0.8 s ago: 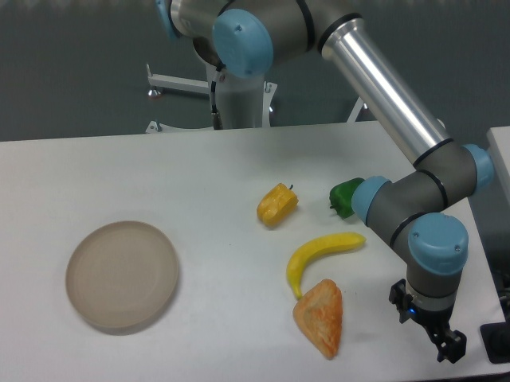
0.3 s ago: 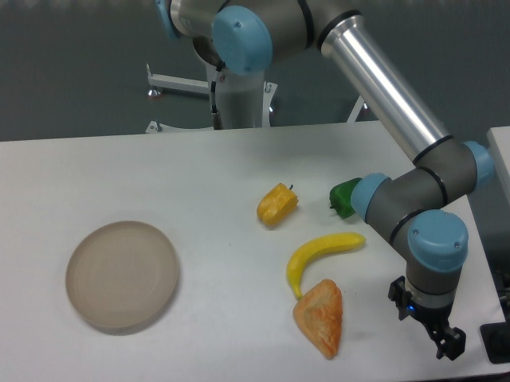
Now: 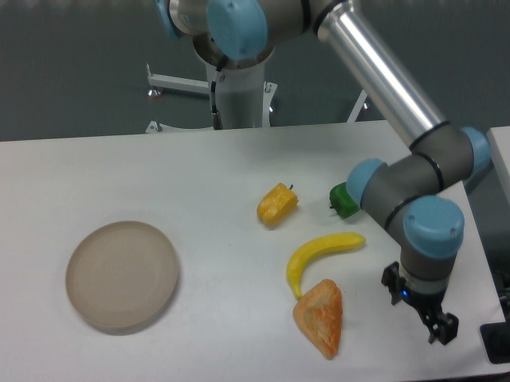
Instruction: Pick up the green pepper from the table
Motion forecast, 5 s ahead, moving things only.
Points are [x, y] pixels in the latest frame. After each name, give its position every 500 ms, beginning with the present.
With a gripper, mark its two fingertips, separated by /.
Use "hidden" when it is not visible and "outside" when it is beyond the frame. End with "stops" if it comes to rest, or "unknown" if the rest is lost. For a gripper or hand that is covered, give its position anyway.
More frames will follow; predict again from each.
green pepper: [351, 197] [351, 197] [351, 197] [351, 197] [351, 197] [351, 197] [351, 197] [351, 200] [363, 203] [376, 210] [381, 236]
gripper: [433, 340]/[398, 305] [420, 280]/[386, 247] [405, 226]/[375, 194] [380, 215]/[354, 184] [373, 210]/[347, 179] [374, 202]/[348, 172] [370, 205]/[345, 176] [367, 203]/[352, 185] [372, 199]/[363, 189] [393, 206]/[383, 196] [400, 234]/[389, 224]

